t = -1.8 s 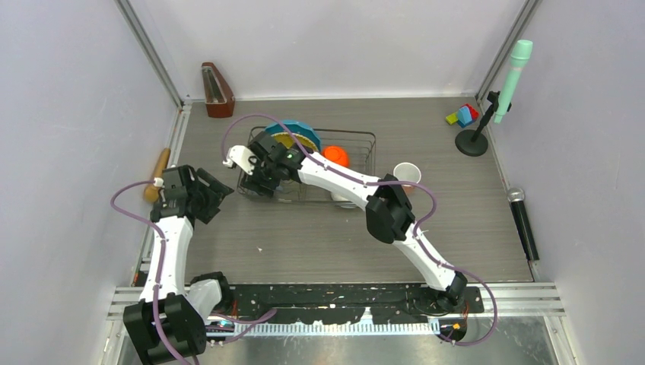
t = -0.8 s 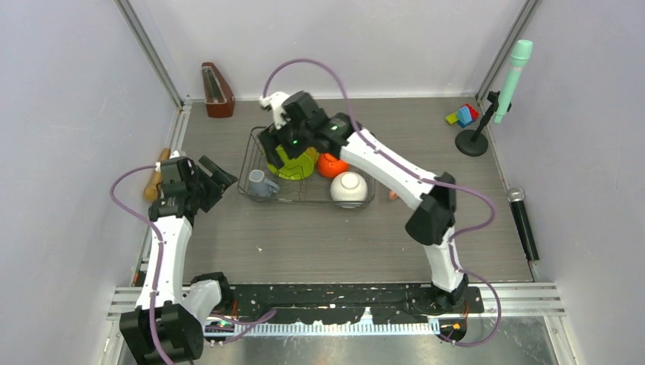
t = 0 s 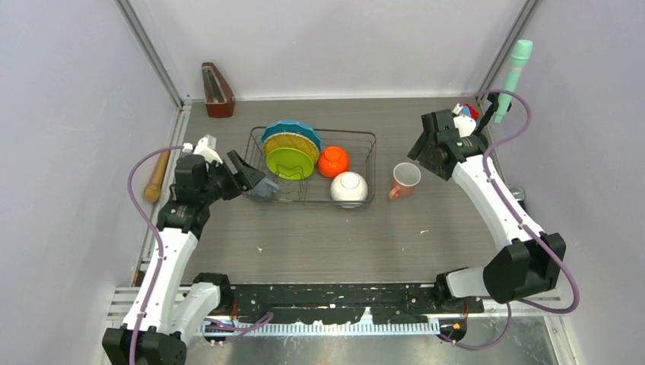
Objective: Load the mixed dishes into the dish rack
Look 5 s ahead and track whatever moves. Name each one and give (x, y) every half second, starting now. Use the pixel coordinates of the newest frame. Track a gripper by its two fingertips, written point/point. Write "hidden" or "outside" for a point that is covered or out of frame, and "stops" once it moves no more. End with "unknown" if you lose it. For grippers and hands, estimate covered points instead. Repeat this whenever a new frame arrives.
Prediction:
pink patterned mug: (404, 179) (404, 179) (407, 173) (395, 149) (358, 128) (351, 129) (347, 134) (324, 146) (320, 166) (319, 176) (319, 178)
robot's left gripper: (246, 181)/(263, 173) (259, 186)/(276, 179) (279, 188)/(295, 182) (315, 182)/(324, 176) (336, 164)/(342, 163) (349, 158)/(354, 158) (355, 153)/(356, 153) (320, 160)/(324, 161) (305, 180)/(307, 184) stops
robot's right gripper: (416, 158)/(438, 171) (411, 180)/(425, 191) (425, 181)/(426, 182) (411, 152)/(411, 153) (377, 132)/(377, 133) (363, 133)/(363, 133) (358, 136)/(358, 138) (373, 141)/(385, 146) (353, 149)/(370, 146) (340, 173)/(352, 157) (338, 179)/(351, 163)

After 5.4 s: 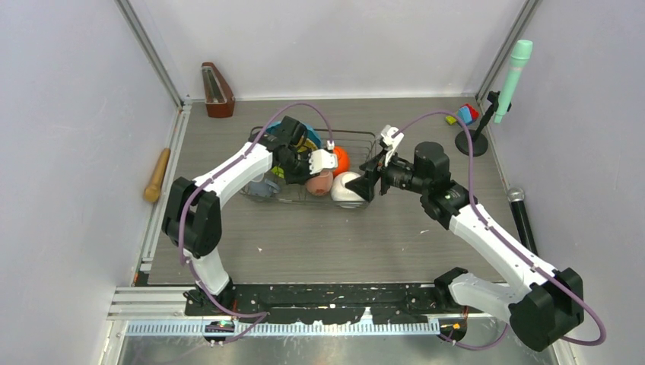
pink patterned mug: (319, 180) (319, 181) (317, 182) (315, 180) (315, 180) (315, 180) (317, 176) (321, 166) (329, 156) (335, 148) (335, 148)
grey-blue mug: (261, 185) (261, 185) (261, 185) (261, 185) (261, 185) (261, 185) (263, 180) (268, 168) (276, 158) (282, 150) (282, 150)
wire dish rack: (309, 167) (309, 167) (309, 167) (309, 167) (309, 167) (309, 167) (311, 163) (316, 153) (323, 144) (329, 137) (329, 137)
blue plate: (291, 140) (291, 140) (291, 140) (291, 140) (291, 140) (291, 140) (293, 136) (298, 126) (306, 117) (312, 110) (312, 110)
yellow plate: (291, 151) (291, 151) (291, 151) hidden (291, 151) (291, 151) (293, 146) (298, 136) (306, 127) (311, 121) (311, 121)
green plate: (290, 163) (290, 163) (290, 163) (290, 163) (290, 163) (290, 163) (291, 159) (296, 148) (304, 140) (309, 133) (309, 133)
orange bowl: (334, 161) (334, 161) (334, 161) (334, 161) (334, 161) (334, 161) (335, 158) (340, 149) (347, 140) (352, 133) (352, 133)
white bowl: (349, 189) (349, 189) (349, 189) (349, 189) (349, 189) (349, 189) (349, 185) (353, 176) (360, 166) (366, 158) (366, 158)
robot's left gripper: (304, 178)/(304, 182) (303, 173)/(303, 179) (303, 168)/(304, 180) (299, 157)/(304, 176) (264, 151)/(289, 164) (217, 175)/(245, 167) (237, 183)/(242, 180) (255, 155)/(256, 154) (239, 150)/(259, 140) (214, 198)/(239, 182) (213, 203)/(239, 194)
robot's right gripper: (346, 184)/(359, 167) (347, 186)/(361, 168) (348, 187)/(361, 170) (349, 185)/(365, 169) (365, 157)/(391, 159) (376, 166)/(392, 170) (371, 166)/(378, 168) (379, 142)/(387, 147) (393, 109)/(415, 120) (421, 165)/(445, 173) (427, 172)/(451, 180)

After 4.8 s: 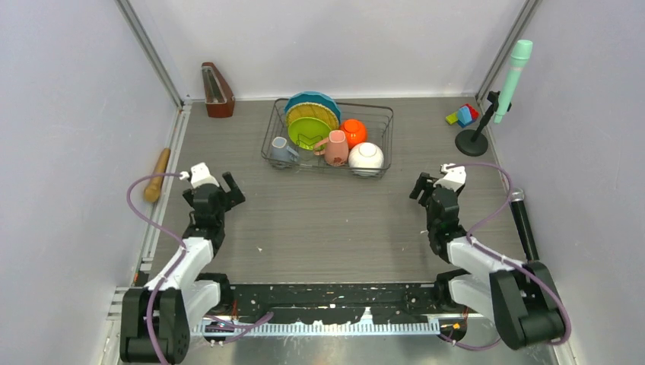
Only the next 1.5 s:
robot's left gripper: (208, 198)/(235, 186) (214, 185)/(240, 178) (220, 190)/(246, 187) (227, 175)/(254, 176)
robot's right gripper: (420, 180)/(443, 186) (428, 166)/(454, 174) (424, 175)/(451, 183) (423, 174)/(450, 181)

